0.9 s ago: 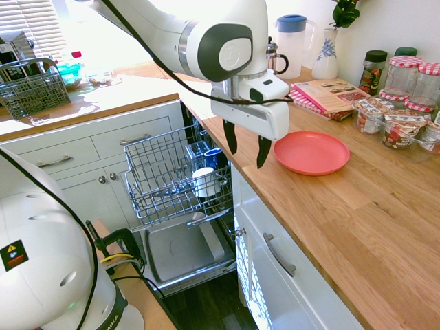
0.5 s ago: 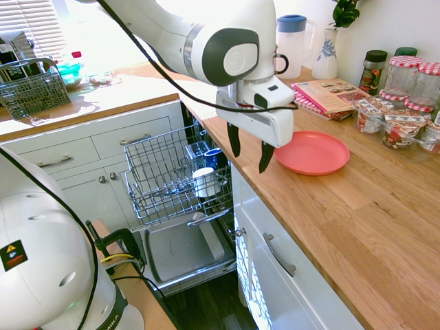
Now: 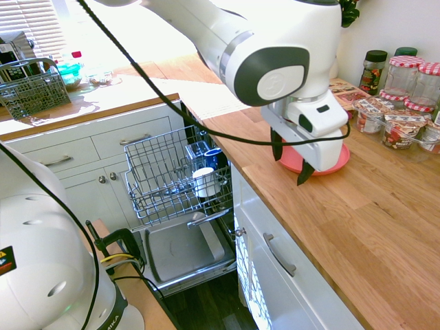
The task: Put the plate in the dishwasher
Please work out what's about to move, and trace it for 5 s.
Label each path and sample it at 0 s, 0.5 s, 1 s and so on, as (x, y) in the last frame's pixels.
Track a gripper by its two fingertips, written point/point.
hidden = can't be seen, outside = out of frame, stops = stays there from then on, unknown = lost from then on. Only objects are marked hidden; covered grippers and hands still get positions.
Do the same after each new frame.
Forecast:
red plastic plate: (311, 153) (311, 153) (311, 153) (309, 151) (305, 145) (302, 140) (277, 97) (213, 88) (173, 126) (168, 151) (166, 159)
robot gripper: (277, 161)/(298, 185) (302, 160)/(319, 186) (314, 153)/(331, 179) (316, 153)/(330, 174) (317, 151)/(325, 165) (320, 147)/(323, 155) (299, 96)/(301, 98) (231, 74)/(231, 76) (180, 106)/(178, 109) (167, 131)/(165, 134) (164, 140)/(160, 145)

